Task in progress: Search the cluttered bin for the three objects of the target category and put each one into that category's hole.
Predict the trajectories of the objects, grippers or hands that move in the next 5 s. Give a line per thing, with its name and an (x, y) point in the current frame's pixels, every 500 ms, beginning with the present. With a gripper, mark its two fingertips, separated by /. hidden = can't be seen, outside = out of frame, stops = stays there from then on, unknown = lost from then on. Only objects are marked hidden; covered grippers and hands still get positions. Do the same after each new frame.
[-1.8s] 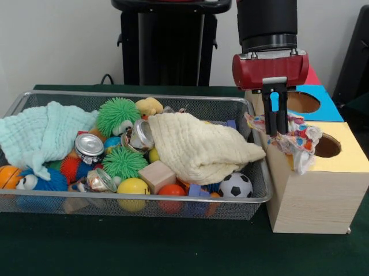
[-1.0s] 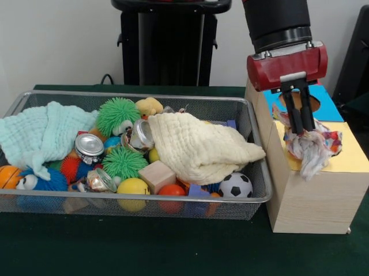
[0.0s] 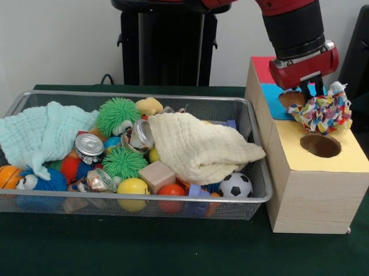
crumpled polka-dot paper: (322, 110) (325, 125) (327, 134) (325, 133) (323, 132) (325, 138) (327, 145) (327, 148) (324, 140) (322, 132) (322, 132)
gripper: (316, 115)/(316, 115) (319, 126)/(319, 126) (321, 123)/(321, 123) (316, 120)/(316, 120) (313, 125)/(313, 125) (315, 131)/(315, 131) (316, 139)/(316, 139) (317, 147)/(317, 147) (308, 132)/(308, 132) (301, 128)/(301, 128) (304, 127)/(295, 130)

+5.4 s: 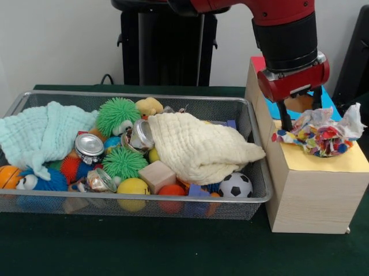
gripper: (312, 123)/(291, 132) (307, 121)/(286, 130) (300, 93)/(280, 102) (305, 82)/(284, 91) (310, 100)/(285, 109) (332, 104)/(307, 113) (330, 115)/(322, 118) (330, 119)/(330, 119) (339, 120)/(339, 120) (325, 128)/(325, 128) (311, 134)/(311, 134)

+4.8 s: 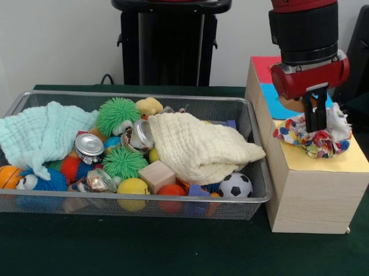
crumpled polka-dot paper: (315, 132) (313, 135) (312, 138) (313, 139) (315, 138) (317, 136) (318, 134) (319, 135) (320, 139) (322, 142) (324, 144)
gripper: (315, 131)/(315, 131) (302, 143)/(302, 143) (303, 151)/(303, 151) (306, 151)/(306, 151) (306, 151)/(306, 151) (308, 150)/(308, 150) (307, 143)/(307, 143) (310, 145)/(310, 145) (313, 159)/(313, 159) (318, 162)/(318, 162) (319, 165)/(319, 165)

